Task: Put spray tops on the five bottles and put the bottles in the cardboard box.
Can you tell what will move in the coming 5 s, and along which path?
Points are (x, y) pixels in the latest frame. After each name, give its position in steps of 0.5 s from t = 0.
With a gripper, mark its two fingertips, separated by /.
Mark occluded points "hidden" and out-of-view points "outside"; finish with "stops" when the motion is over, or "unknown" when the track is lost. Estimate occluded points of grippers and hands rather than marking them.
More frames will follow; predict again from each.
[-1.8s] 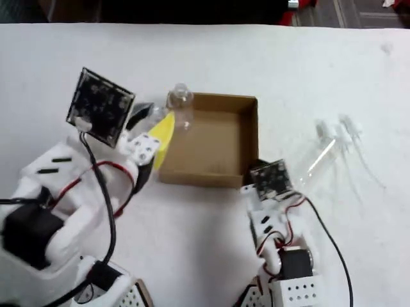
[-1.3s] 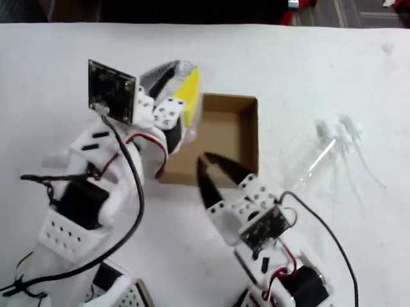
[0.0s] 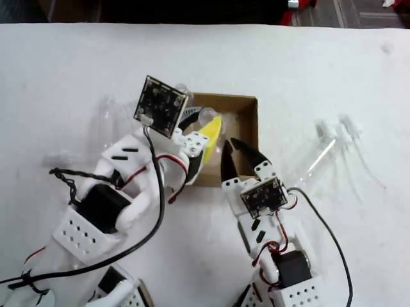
clear plastic bottle: (211, 131) (213, 123) (227, 123) (228, 116) (221, 106) (214, 106) (208, 108) stops
left gripper: (202, 108)/(221, 116) (208, 94)/(226, 100) (216, 102)/(233, 111) (221, 96)/(238, 104) (226, 76)/(243, 81) (221, 81)/(237, 88) (210, 85)/(226, 91) (210, 89)/(226, 95) (205, 88)/(222, 94) (204, 89)/(226, 99) (199, 71)/(231, 77)
right gripper: (227, 140)/(231, 138) (213, 157)/(218, 153) (221, 150)/(226, 147) (252, 139)/(256, 137) (290, 130)/(294, 129) (302, 128)/(306, 128) (297, 129)/(301, 130) (292, 129)/(296, 129) (288, 129)/(292, 129) stops

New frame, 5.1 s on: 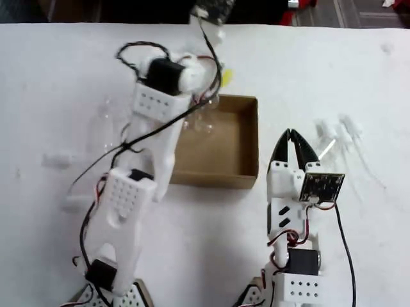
clear plastic bottle: (106, 127) (106, 127) (106, 127) (106, 127) (106, 127) (106, 127) (102, 124) (96, 119) (91, 114) (98, 119) (111, 138)
left gripper: (197, 67)/(232, 72) (139, 80)/(169, 91) (80, 94)/(106, 109) (75, 97)/(102, 109) (93, 93)/(121, 98) (97, 95)/(123, 98) (95, 90)/(119, 93) (93, 79)/(114, 81) (91, 67)/(108, 68) (102, 65)/(120, 66) (107, 86)/(127, 88)
right gripper: (288, 129)/(292, 129) (286, 128)/(290, 129) (283, 128)/(287, 129) (283, 128)/(286, 129) (283, 128)/(286, 129) (283, 128)/(286, 129) (283, 128)/(286, 129) (283, 128)/(286, 129) (283, 128)/(286, 129) (283, 128)/(286, 129) (235, 136)/(240, 135)

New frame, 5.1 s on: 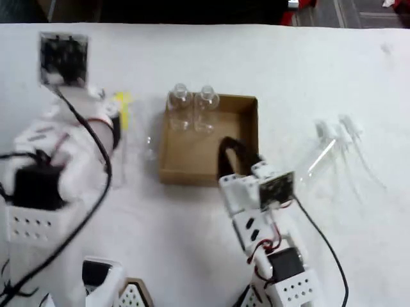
clear plastic bottle: (114, 142) (178, 131) (207, 127) (213, 127) (223, 114) (234, 104) (238, 109) stops
left gripper: (108, 91)/(128, 93) (179, 96)/(197, 102) (209, 101)/(226, 109) (210, 103)/(227, 112) (223, 88)/(239, 97) (239, 76)/(254, 84) (246, 84)/(261, 92) (246, 85)/(261, 93) (245, 85)/(260, 92) (245, 86)/(261, 94) (243, 80)/(264, 91)
right gripper: (224, 138)/(228, 137) (188, 172)/(196, 167) (193, 169)/(201, 163) (211, 151)/(218, 146) (262, 138)/(267, 137) (310, 130)/(315, 131) (313, 128)/(317, 128) (308, 128)/(313, 128) (307, 128)/(311, 129) (303, 127)/(308, 128) (302, 127)/(307, 128)

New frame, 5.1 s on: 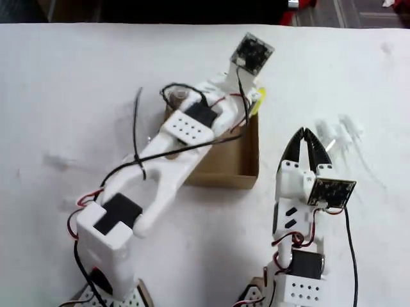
clear plastic bottle: (139, 130) (139, 130) (139, 130) (139, 130) (139, 130) (139, 130) (139, 130) (139, 130) (138, 132) (134, 128) (129, 123)
left gripper: (243, 79)/(265, 90) (242, 57)/(265, 66) (134, 45)/(162, 49) (64, 75)/(93, 81) (49, 102)/(76, 111) (53, 109)/(78, 117) (104, 98)/(128, 105) (127, 92)/(152, 100) (122, 100)/(141, 112) (87, 108)/(105, 123) (47, 115)/(65, 131)
right gripper: (302, 127)/(307, 128) (302, 127)/(307, 128) (302, 127)/(307, 128) (302, 127)/(307, 128) (300, 128)/(305, 128) (297, 129)/(301, 129) (297, 129)/(301, 129) (297, 129)/(301, 129) (297, 129)/(301, 129) (295, 129)/(299, 129) (291, 130)/(296, 130)

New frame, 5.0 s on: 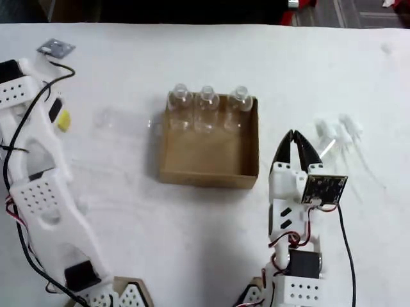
clear plastic bottle: (129, 123) (126, 128) (126, 128) (123, 134) (115, 161) (111, 171) stops
white spray top with tube: (67, 161) (67, 161) (67, 161) hidden hidden hidden hidden (65, 169) stops
left gripper: (47, 115)/(65, 131) (78, 109)/(99, 123) (93, 100)/(113, 107) (98, 115)/(115, 127) (89, 130)/(104, 145) (94, 139)/(108, 156) (116, 155)/(124, 176) (132, 170)/(134, 196) (131, 170)/(135, 198) (133, 169)/(136, 196) (133, 169)/(136, 195)

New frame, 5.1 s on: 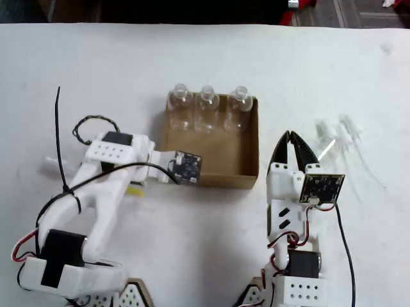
clear plastic bottle: (111, 171) (111, 171) (114, 168) hidden hidden hidden (136, 150) (156, 128) (177, 125) (182, 136) (188, 141)
left gripper: (133, 169)/(136, 194) (134, 169)/(139, 199) (136, 165)/(140, 187) (139, 157)/(141, 173) (138, 150)/(145, 165) (145, 123)/(158, 134) (135, 129)/(152, 134) (154, 102)/(167, 106) (180, 97)/(192, 101) (186, 114)/(197, 117) (194, 119)/(205, 123)

